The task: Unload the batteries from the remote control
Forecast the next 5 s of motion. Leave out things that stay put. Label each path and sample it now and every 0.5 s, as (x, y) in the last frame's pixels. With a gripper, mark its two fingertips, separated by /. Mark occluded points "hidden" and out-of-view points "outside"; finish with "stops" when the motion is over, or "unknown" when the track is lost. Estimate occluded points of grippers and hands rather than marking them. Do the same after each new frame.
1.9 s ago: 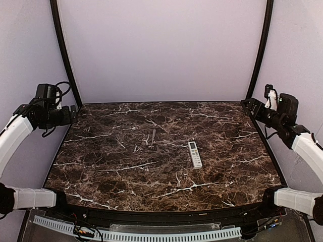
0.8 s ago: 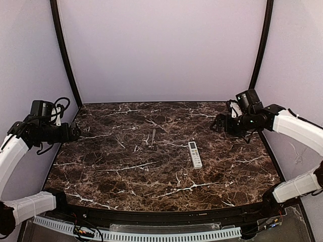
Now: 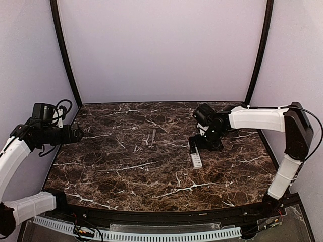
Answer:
white remote control: (195, 155) (195, 155) (195, 155) (195, 155) (189, 148) (181, 141) (170, 136) (166, 140) (165, 143) stops
robot's left gripper: (65, 137)/(83, 134) (66, 137)/(84, 134) (67, 138)/(84, 134) (66, 138)/(84, 134) (67, 135)/(85, 131) (94, 127)/(102, 121) (127, 127)/(127, 125) (145, 122)/(143, 120) (156, 126)/(153, 124) (160, 129)/(158, 129) (161, 130)/(161, 129)
robot's right gripper: (191, 152)/(210, 150) (189, 162)/(207, 159) (193, 164)/(204, 162) (195, 165)/(203, 163) (194, 158)/(201, 156) (183, 154)/(188, 153) (176, 152)/(178, 151) (174, 157)/(175, 156) (173, 160)/(173, 159) (172, 162)/(173, 160) (170, 155)/(175, 150)

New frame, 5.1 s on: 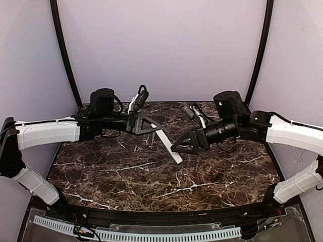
white remote control: (167, 143) (170, 125) (171, 119) (171, 119) (171, 118) (171, 118) (173, 115) (176, 108) (169, 119) (163, 121) (159, 127)
white battery cover: hidden (182, 128) (181, 128) (181, 127) (181, 125) (181, 125) (185, 120) (190, 111) (185, 119) (179, 121) (174, 127)
robot's left gripper: (160, 128)/(160, 127) (159, 113)/(161, 108) (159, 111)/(160, 104) (158, 113)/(159, 106) (158, 113)/(158, 106) (157, 117)/(157, 106) (145, 118)/(147, 109) (132, 115)/(135, 120) (142, 120)/(138, 124) (144, 123)/(141, 123) (151, 128)/(150, 126)
robot's right gripper: (172, 150)/(178, 143) (187, 136)/(196, 123) (179, 136)/(188, 120) (178, 130)/(183, 122) (180, 126)/(183, 122) (180, 126)/(183, 122) (183, 120)/(186, 117) (191, 109)/(191, 108) (185, 120)/(184, 120) (181, 120)/(180, 121) (175, 126)/(174, 127)

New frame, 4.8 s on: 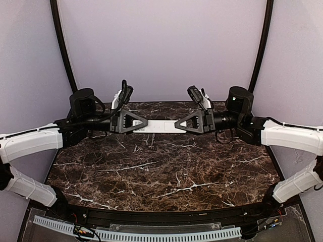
white battery cover: (175, 127) (173, 128) (172, 129) (171, 131) (171, 128) (168, 130) (169, 133) (171, 136) (170, 135) (171, 132) (172, 132)
robot's left gripper: (149, 125)/(147, 123) (153, 130)/(152, 129) (155, 132)/(155, 131) (155, 131)/(155, 130) (154, 128)/(155, 128) (152, 123)/(155, 123) (154, 126)/(156, 125) (158, 133)/(160, 132) (156, 132)/(158, 131) (157, 130)/(158, 129) (158, 130)/(159, 128)
robot's right gripper: (175, 126)/(175, 126) (174, 127)/(173, 128) (172, 130)/(172, 130) (172, 130)/(171, 130) (170, 129)/(172, 130) (180, 120)/(186, 121) (187, 125)/(198, 128) (179, 133)/(190, 137) (170, 130)/(181, 136) (167, 133)/(178, 139) (165, 131)/(174, 136)

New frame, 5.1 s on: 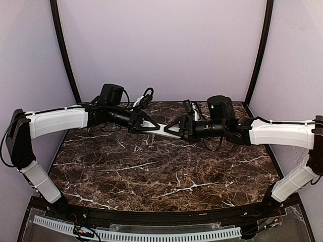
white battery cover: (173, 132) (173, 130) (173, 130) (173, 129) (174, 128) (175, 128) (177, 128) stops
robot's right gripper: (165, 130)/(174, 135) (164, 129)/(170, 133) (165, 130)/(167, 132) (164, 129)/(166, 131) (164, 130)/(170, 134) (167, 127)/(174, 131) (169, 126)/(177, 130) (169, 126)/(177, 130) (172, 125)/(180, 129) (175, 124)/(181, 128) (180, 127)/(184, 130)

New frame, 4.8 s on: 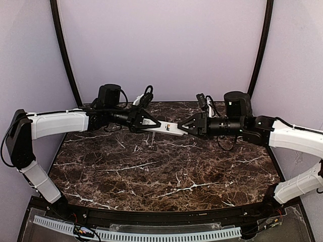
white remote control: (160, 127) (160, 127) (160, 128) (160, 128) (160, 129) (160, 129) (160, 131) (151, 148) (150, 160) (150, 168) (150, 169)
white battery cover: (179, 129) (179, 129) (180, 130) (181, 130) (180, 131) (192, 174) (207, 184) stops
robot's left gripper: (160, 128)/(160, 126) (160, 128)/(160, 126) (160, 129)/(160, 127) (160, 129)/(160, 127) (160, 129)/(160, 127) (159, 129)/(160, 127) (158, 132)/(159, 130) (151, 143)/(153, 142) (149, 163)/(151, 162) (149, 169)/(152, 168) (147, 170)/(152, 168)
robot's right gripper: (178, 126)/(183, 129) (182, 130)/(185, 131) (184, 130)/(186, 131) (185, 130)/(186, 131) (183, 131)/(186, 133) (181, 132)/(185, 134) (181, 130)/(189, 133) (186, 131)/(198, 134) (187, 140)/(200, 143) (189, 144)/(202, 147) (189, 146)/(203, 148)

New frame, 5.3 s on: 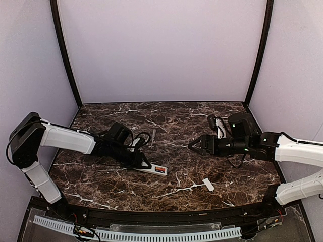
thin clear-handled screwdriver: (153, 138) (153, 138) (153, 138) (153, 138) (153, 138) (153, 138) (153, 138) (154, 138) (157, 134) (163, 122) (163, 133)
robot's left gripper: (145, 168)/(151, 167) (137, 166)/(147, 166) (129, 163)/(144, 166) (128, 154)/(143, 159) (138, 133)/(153, 137) (144, 137)/(155, 140) (151, 138)/(158, 140) (154, 139)/(156, 140) (159, 143)/(161, 144) (161, 123)/(162, 123) (161, 134)/(162, 135)
robot's right gripper: (189, 146)/(203, 148) (190, 148)/(204, 150) (191, 149)/(204, 150) (191, 150)/(205, 150) (189, 148)/(205, 145) (190, 152)/(205, 149) (191, 151)/(205, 150) (191, 151)/(205, 150) (192, 146)/(205, 145) (201, 136)/(209, 137) (198, 134)/(205, 138)

